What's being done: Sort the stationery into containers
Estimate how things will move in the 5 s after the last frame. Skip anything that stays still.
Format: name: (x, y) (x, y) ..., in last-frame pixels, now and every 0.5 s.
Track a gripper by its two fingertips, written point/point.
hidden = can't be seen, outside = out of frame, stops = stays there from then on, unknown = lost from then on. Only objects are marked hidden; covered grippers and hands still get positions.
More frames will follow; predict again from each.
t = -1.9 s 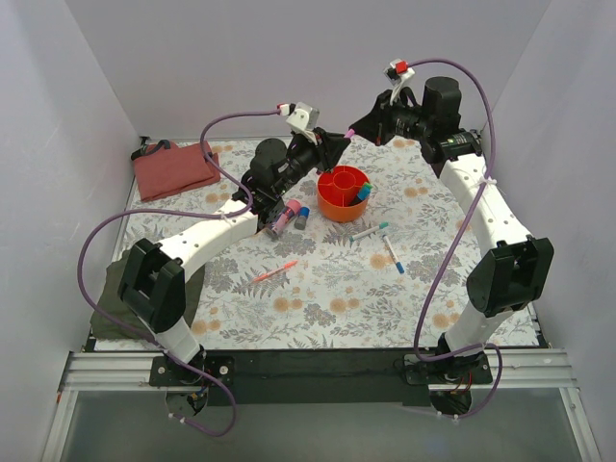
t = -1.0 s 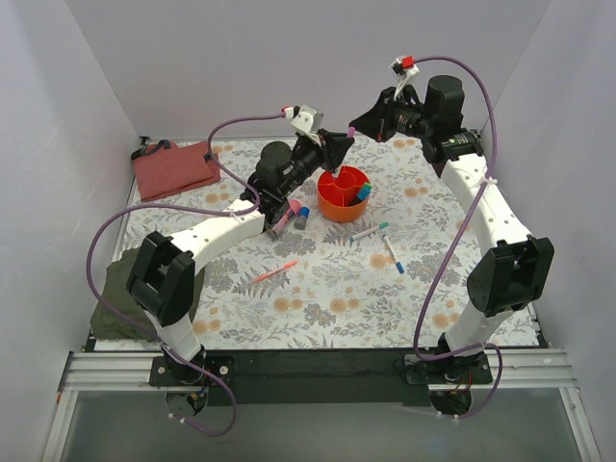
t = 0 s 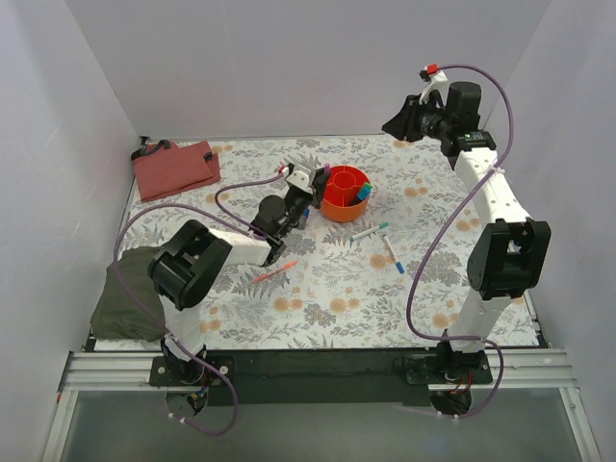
pink-capped white marker: (322, 184) (325, 177) (324, 163) (327, 182) (327, 190) (327, 190) (327, 190) (328, 190) stops
robot's left gripper: (326, 168)/(330, 171) (327, 161)/(332, 163) (327, 147)/(332, 149) (329, 152)/(334, 154) (320, 157)/(331, 160) (288, 112)/(290, 112) (314, 172)/(315, 172) (318, 186)/(319, 186) (326, 200)/(327, 200) (317, 219)/(323, 219) (301, 223)/(317, 227)
robot's right gripper: (384, 126)/(388, 125) (382, 136)/(386, 135) (382, 136)/(387, 135) (383, 136)/(387, 136) (383, 137)/(388, 136) (392, 164)/(394, 163) (368, 169)/(370, 168) (368, 171)/(370, 170) (374, 182)/(375, 181) (392, 236)/(399, 231) (405, 265)/(413, 259)

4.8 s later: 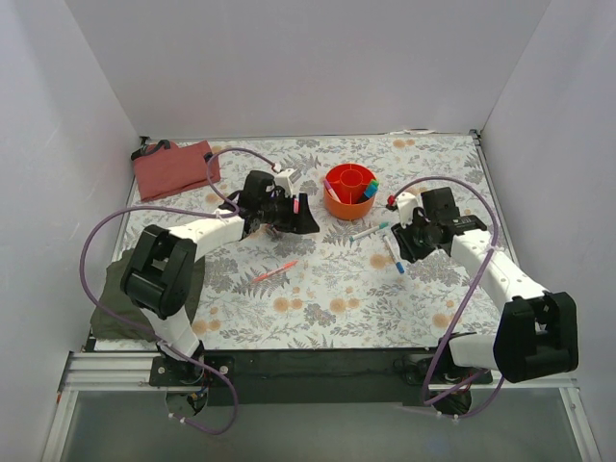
blue-capped white marker: (394, 254) (394, 254) (394, 254) (389, 255) (394, 224) (387, 207) (357, 202) (342, 206) (332, 211) (324, 216) (323, 212)
robot's left gripper: (304, 226)/(320, 229) (300, 220)/(316, 225) (299, 218)/(315, 224) (298, 216)/(315, 222) (297, 210)/(314, 217) (296, 187)/(313, 194) (330, 178)/(336, 185) (334, 193)/(334, 192) (335, 199)/(334, 197) (339, 204)/(338, 202) (339, 204)/(339, 203)
robot's right gripper: (402, 256)/(409, 250) (403, 270)/(411, 264) (397, 272)/(405, 266) (399, 270)/(401, 269) (413, 244)/(413, 244) (411, 210)/(411, 210) (378, 186)/(378, 186) (359, 196)/(359, 196) (351, 199)/(351, 199) (341, 198)/(341, 198) (341, 196)/(339, 193)

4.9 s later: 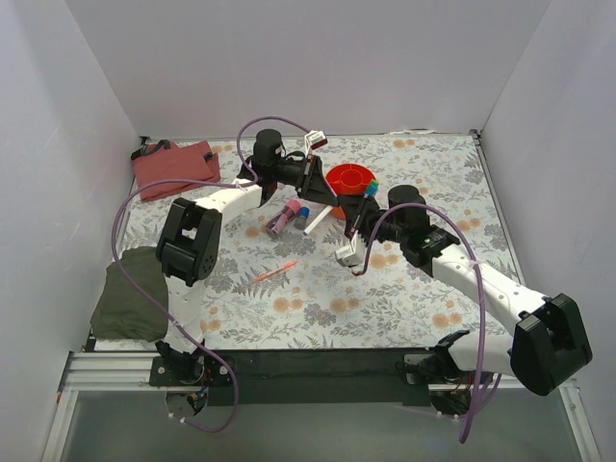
blue-capped white marker: (321, 216) (329, 196) (342, 176) (351, 169) (345, 182) (338, 188) (332, 191) hidden (329, 189) stops
robot's left gripper: (339, 205)/(339, 204) (343, 181)/(344, 182) (342, 149)/(344, 150) (357, 155)/(360, 157) (347, 170)/(350, 172) (333, 165)/(347, 174) (363, 155)/(373, 176) (386, 207)/(390, 225) (387, 208)/(391, 222) (384, 223)/(386, 235) (390, 229)/(390, 241)
robot's right gripper: (338, 198)/(337, 197) (386, 156)/(388, 142) (397, 163)/(407, 149) (403, 163)/(413, 149) (408, 164)/(418, 151) (406, 173)/(419, 159) (429, 189)/(447, 185) (443, 195)/(458, 193) (440, 198)/(449, 196) (439, 198)/(447, 197) (439, 200)/(445, 199)

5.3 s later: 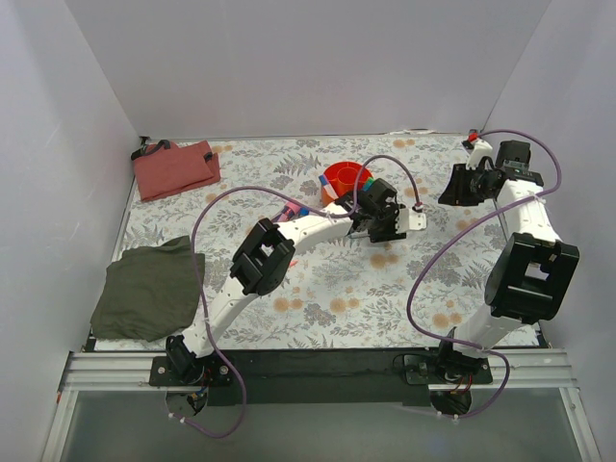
teal-capped white marker: (370, 233) (371, 234) (366, 236) (353, 211) (331, 158) (323, 143) (324, 155) (330, 165) (333, 171) (329, 188) (329, 189)
robot's left gripper: (389, 226)/(390, 238) (386, 231)/(386, 237) (386, 235)/(386, 238) (373, 207)/(375, 210) (340, 143)/(344, 146) (329, 124)/(333, 126) (327, 139)/(330, 141) (331, 151)/(335, 152) (327, 154)/(334, 156) (318, 152)/(329, 154) (260, 103)/(291, 114)
robot's right gripper: (440, 200)/(446, 200) (441, 203)/(445, 203) (453, 197)/(453, 197) (465, 186)/(465, 186) (468, 187)/(468, 187) (469, 188)/(469, 188) (467, 188)/(467, 188) (464, 193)/(464, 193) (463, 194)/(463, 194) (459, 193)/(459, 193) (445, 182)/(451, 182)

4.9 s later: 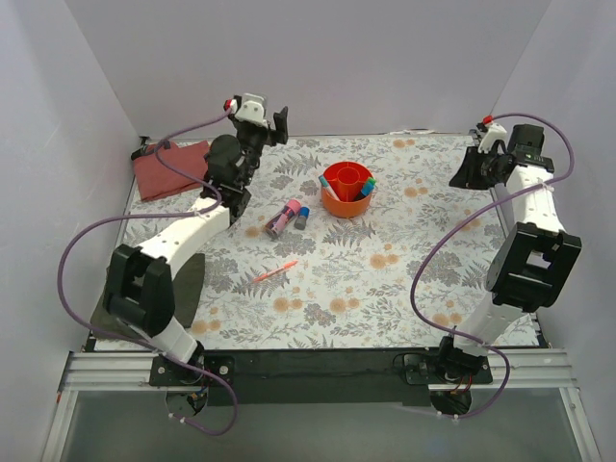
grey glue stick with blue cap: (301, 218) (301, 218) (301, 218) (301, 218) (301, 219) (300, 219) (300, 219) (299, 219) (297, 216) (299, 199) (306, 149)
clear tube with pink cap: (283, 218) (283, 218) (283, 218) (283, 218) (275, 215) (271, 213) (275, 216) (277, 217) stops
robot's left gripper: (259, 100)/(289, 108) (279, 154)/(300, 167) (282, 172)/(299, 183) (295, 187)/(306, 192) (301, 206)/(312, 211) (298, 209)/(310, 213) (305, 212)/(312, 215) (303, 212)/(311, 216) (301, 213)/(308, 216) (308, 185)/(315, 189) (308, 131)/(315, 135)
robot's right gripper: (450, 183)/(454, 183) (429, 178)/(438, 178) (419, 184)/(429, 183) stops

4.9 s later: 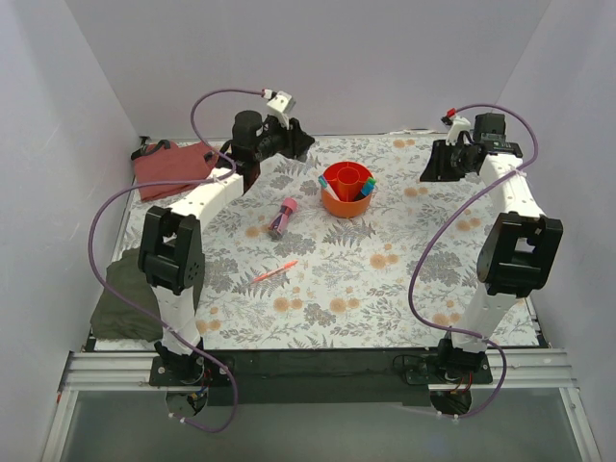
grey glue stick with blue cap: (304, 152) (315, 136) (332, 159) (333, 167) (334, 180) stops
robot's left gripper: (308, 135)/(315, 139) (313, 122)/(320, 126) (331, 146)/(337, 151) (334, 151)/(339, 156) (329, 157)/(337, 163) (324, 139)/(334, 148) (283, 104)/(307, 120) (272, 183)/(294, 193) (276, 183)/(295, 192) (281, 198)/(299, 208) (283, 202)/(301, 211)
robot's right gripper: (420, 178)/(427, 178) (419, 185)/(427, 184) (419, 179)/(426, 178) (418, 179)/(425, 178) (415, 183)/(422, 182) (415, 182)/(422, 180) (409, 174)/(416, 172) (397, 192)/(404, 189) stops

